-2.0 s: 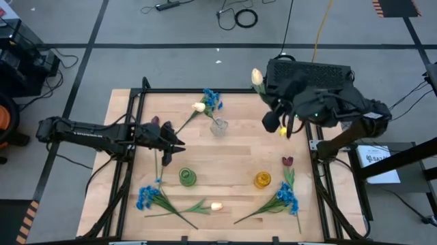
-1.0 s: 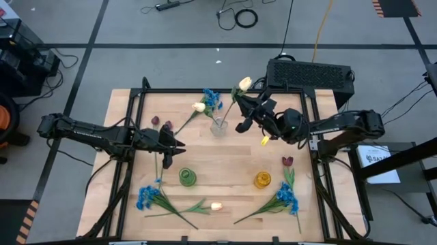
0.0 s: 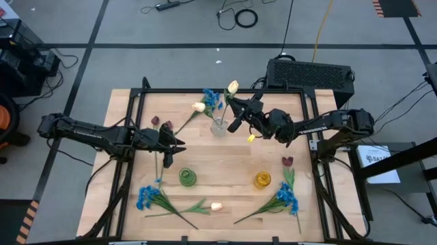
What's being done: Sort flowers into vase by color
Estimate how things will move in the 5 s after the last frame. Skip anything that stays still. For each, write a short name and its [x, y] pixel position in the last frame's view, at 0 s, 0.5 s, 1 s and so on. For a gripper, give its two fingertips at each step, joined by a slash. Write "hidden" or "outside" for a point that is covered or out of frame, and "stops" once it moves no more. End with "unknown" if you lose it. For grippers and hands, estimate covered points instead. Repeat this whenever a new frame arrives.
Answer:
white tulip: [228, 99] [223, 104] [223, 104] [221, 99] [218, 98] stops
robot's left gripper: [185, 144]/[186, 149] [187, 143]/[187, 148] [187, 143]/[187, 148] [188, 142]/[188, 148] [186, 153]/[185, 159] [186, 196]/[184, 203] [186, 225]/[183, 233] [187, 214]/[187, 222] [187, 206]/[188, 216] [187, 208]/[187, 212] [188, 209]/[188, 210]
robot's right gripper: [227, 97]/[227, 96] [221, 102]/[222, 101] [220, 104]/[222, 102] [224, 102]/[232, 94] [240, 136]/[246, 121] [242, 148]/[246, 133] [243, 151]/[247, 135] stops

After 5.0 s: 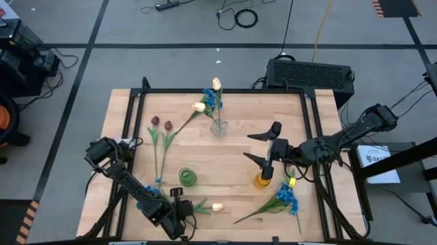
white tulip: [195, 210] [200, 204] [208, 196] [221, 197] [224, 187] [227, 175] [230, 167] [233, 161] [238, 161] stops
robot's left gripper: [188, 209]/[188, 210] [194, 204]/[194, 205] [203, 196]/[203, 197] [215, 196]/[215, 197] [219, 186]/[220, 187] [220, 172]/[220, 174] [225, 170]/[225, 171] [231, 168]/[231, 169] [235, 165]/[235, 166] stops
robot's right gripper: [243, 153]/[247, 136] [243, 153]/[247, 136] [243, 152]/[247, 136] [254, 147]/[257, 130] [254, 149]/[259, 133] [241, 170]/[241, 152] [239, 178]/[237, 159] [233, 173]/[232, 156] [232, 172]/[231, 158] [232, 170]/[231, 160] [231, 165]/[231, 160]

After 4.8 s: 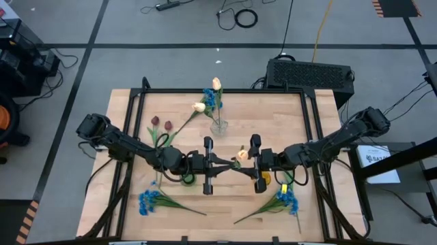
white tulip: [239, 159] [242, 159] [245, 155] [249, 148] [249, 122] [239, 114] [232, 109] [231, 105] [227, 107] [226, 108] [224, 111]
robot's left gripper: [235, 164]/[235, 165] [236, 163]/[236, 165] [234, 159]/[235, 164] [209, 160]/[210, 175] [187, 159]/[190, 173] [184, 148]/[186, 158] [176, 143]/[178, 151] stops
robot's right gripper: [232, 168]/[231, 159] [231, 164]/[231, 162] [231, 162]/[231, 162] [236, 157]/[236, 157] [237, 128]/[237, 128] [232, 118]/[232, 118] [227, 108]/[227, 108] [227, 110]/[227, 110] [222, 113]/[222, 113] [222, 115]/[222, 115] [222, 116]/[222, 116]

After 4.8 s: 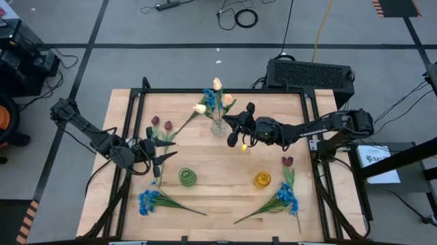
white tulip: [225, 109] [222, 115] [221, 119] [225, 121] stops
robot's left gripper: [176, 144]/[178, 152] [176, 144]/[178, 152] [176, 145]/[178, 153] [176, 145]/[178, 153] [176, 146]/[178, 154] [176, 146]/[178, 154] [177, 150]/[178, 158] [177, 161]/[179, 168] [174, 151]/[176, 158] [174, 141]/[177, 146] [172, 133]/[176, 139]
robot's right gripper: [222, 116]/[222, 116] [218, 119]/[218, 119] [218, 119]/[221, 115] [224, 122]/[231, 112] [238, 130]/[245, 117] [247, 145]/[252, 133] [247, 147]/[252, 136] [246, 159]/[250, 147] [248, 170]/[251, 158] stops

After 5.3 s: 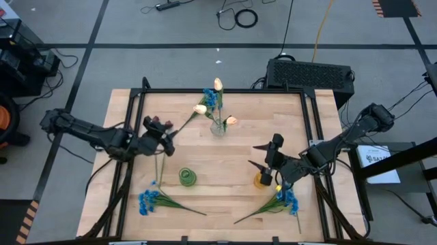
blue flower bunch: [203, 108] [203, 108] [203, 108] [203, 108] [203, 108] [206, 111] [205, 105] [198, 89] [184, 63] [154, 60] [140, 77]
robot's left gripper: [174, 124]/[178, 130] [173, 116]/[178, 122] [180, 113]/[183, 119] [187, 118]/[190, 123] [188, 119]/[191, 125] [189, 119]/[190, 121] [188, 114]/[189, 115] [185, 102]/[186, 103] [172, 85]/[172, 85] [158, 84]/[159, 85] [158, 101]/[158, 102]

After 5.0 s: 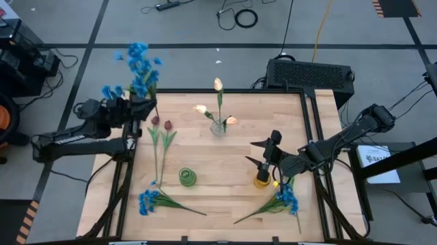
blue flower bunch: [140, 77] [154, 116] [181, 136] [201, 149] [213, 155] [221, 156] [229, 156] [240, 150] [258, 142] [276, 139] [286, 144]
robot's left gripper: [158, 101]/[158, 102] [174, 134]/[173, 135] [194, 152]/[194, 153] [210, 159]/[210, 160] [213, 162]/[213, 163] [219, 162]/[219, 163] [223, 162]/[223, 163] [224, 160]/[223, 165] [224, 156]/[222, 167] [215, 153]/[214, 164] [210, 154]/[209, 165]
robot's right gripper: [246, 156]/[250, 144] [241, 161]/[243, 146] [245, 168]/[244, 149] [221, 166]/[222, 146] [216, 167]/[216, 146] [216, 169]/[214, 147] [216, 165]/[215, 151] [220, 158]/[220, 154] [235, 150]/[235, 150] [258, 152]/[258, 152] [272, 160]/[272, 160]

